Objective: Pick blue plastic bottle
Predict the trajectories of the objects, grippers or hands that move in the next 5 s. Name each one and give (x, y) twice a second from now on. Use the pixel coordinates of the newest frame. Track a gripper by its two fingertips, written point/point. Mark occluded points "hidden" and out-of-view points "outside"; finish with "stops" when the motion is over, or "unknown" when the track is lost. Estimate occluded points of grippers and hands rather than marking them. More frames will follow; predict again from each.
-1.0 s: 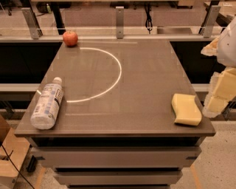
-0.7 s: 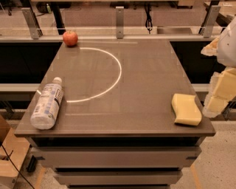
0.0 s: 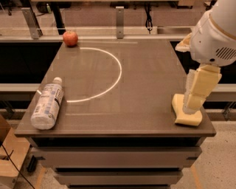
plastic bottle with blue and white label: (48, 105) (48, 105) (48, 105) (48, 105) (48, 105) (48, 105) (48, 105) (48, 105) (48, 105) (47, 106) (44, 108)
robot gripper: (188, 112)/(176, 49) (167, 111)/(147, 48) (163, 110)/(142, 49) (138, 106)/(113, 49) (112, 103)/(82, 51) (95, 101)/(61, 53) (90, 103)/(56, 57) (83, 105)/(47, 64) (74, 107)/(36, 72) (67, 111)/(33, 83) (63, 112)/(40, 96)

